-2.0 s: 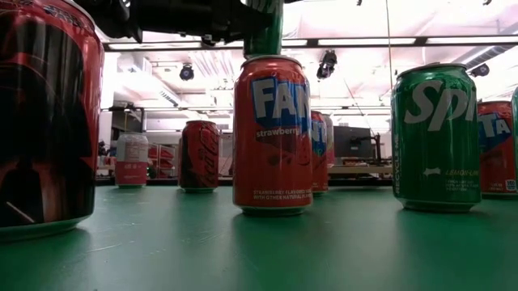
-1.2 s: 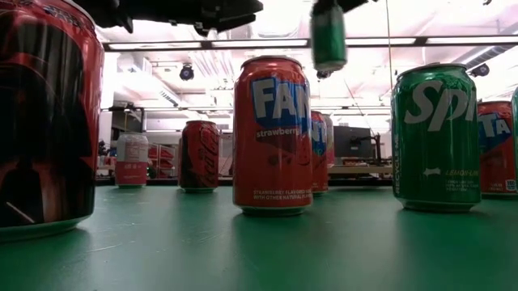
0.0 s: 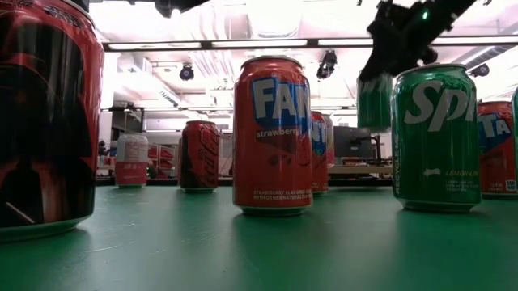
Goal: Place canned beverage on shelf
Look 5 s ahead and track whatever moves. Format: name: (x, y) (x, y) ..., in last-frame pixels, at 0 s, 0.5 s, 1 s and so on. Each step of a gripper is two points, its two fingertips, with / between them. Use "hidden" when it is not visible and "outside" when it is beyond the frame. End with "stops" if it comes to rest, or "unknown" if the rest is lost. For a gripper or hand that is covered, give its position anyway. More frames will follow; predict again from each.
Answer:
green Sprite can: (375, 101) (368, 123) (363, 135) (359, 137) stops
robot's right gripper: (362, 80)/(375, 82) (355, 103)/(369, 104) (351, 114)/(361, 115) (348, 120)/(358, 119) (346, 112)/(360, 111) (332, 67)/(341, 75) (365, 110)/(366, 111) (368, 114)/(368, 114) (361, 113)/(361, 113) (361, 120)/(361, 120) (361, 120)/(361, 120)

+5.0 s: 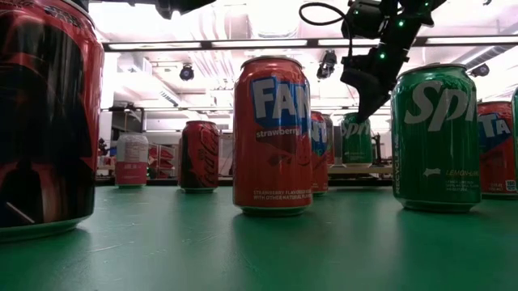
robot's right gripper: (361, 120)/(361, 120) (361, 120)/(361, 120) (362, 123)/(362, 123) (362, 121)/(362, 121) (348, 99)/(348, 99) (349, 114)/(350, 114) (347, 115)/(347, 115) (341, 101)/(341, 101) (359, 112)/(359, 112) (358, 112)/(358, 112) (360, 122)/(360, 122)

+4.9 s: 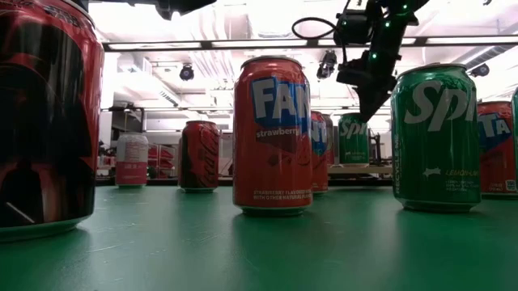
robot's left gripper: outside outside outside outside outside (215, 1)/outside outside (204, 78)/(203, 60) (193, 92)/(194, 88) (198, 97)/(202, 97) (200, 114)/(204, 114)
robot's right gripper: (364, 121)/(364, 121) (357, 120)/(358, 120) (335, 111)/(335, 111) (337, 113)/(338, 113) (341, 115)/(342, 115) (335, 93)/(335, 93) (333, 45)/(333, 45) (337, 20)/(337, 20) (330, 28)/(330, 28) (324, 28)/(324, 28) (324, 28)/(324, 28)

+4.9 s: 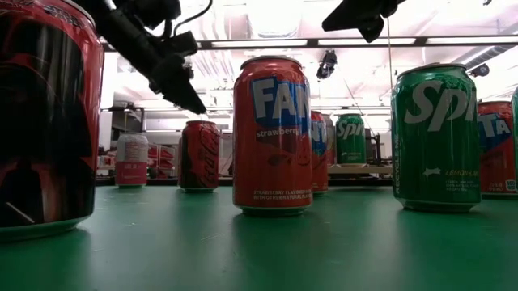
red Coca-Cola can with black lettering: (199, 157) (199, 157) (199, 157) (200, 157) (209, 136) (228, 76) (249, 43) (268, 36) (278, 37) (286, 38) (321, 54)
robot's left gripper: (200, 112)/(203, 112) (204, 119)/(208, 116) (204, 125)/(209, 119) (208, 147)/(214, 145) (217, 128)/(223, 122) (236, 63)/(239, 47) (250, 35)/(254, 16) (269, 33)/(275, 15) (276, 29)/(283, 11) (273, 20)/outside outside
robot's right gripper: (324, 28)/(324, 28) (322, 25)/(322, 25) (322, 25)/(322, 25) (322, 24)/(322, 24) (319, 22)/(319, 22) (297, 24)/(297, 25) (290, 13)/(292, 25) (283, 29)/(290, 45) (270, 39)/(279, 52) (277, 46)/(285, 55) (315, 59)/(326, 64)

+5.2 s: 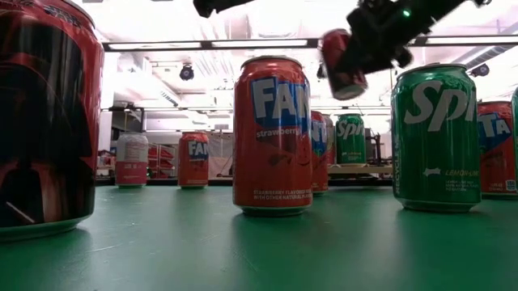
red Coca-Cola can with black lettering: (342, 65) (393, 98) (402, 116) (405, 125) (405, 129) (405, 133) (405, 137) (402, 137) stops
robot's left gripper: outside outside (244, 14)/(252, 9) (241, 29)/(248, 26) (230, 18)/(236, 15) (223, 17)/(227, 15) stops
robot's right gripper: (336, 70)/(349, 75) (380, 101)/(400, 107) (388, 120)/(410, 124) (389, 130)/(413, 133) (390, 137)/(414, 138) (392, 143)/(417, 143) (390, 143)/(419, 144) (385, 137)/(416, 137) (377, 113)/(408, 112) (351, 73)/(374, 76) (355, 87)/(374, 95)

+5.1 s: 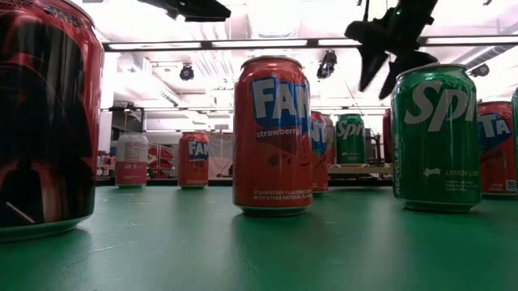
red Coca-Cola can with black lettering: (400, 137) (400, 137) (400, 137) (396, 138) (392, 139) (390, 140) (386, 140) (383, 141) (380, 142) stops
robot's right gripper: (363, 92)/(381, 98) (422, 101)/(422, 101) (410, 108)/(410, 108) (407, 116)/(407, 116) (399, 123)/(399, 123) (398, 123)/(398, 123) (392, 124)/(392, 124) (387, 124)/(387, 124) (384, 124)/(384, 124) (381, 134)/(381, 134) (378, 136)/(378, 136)

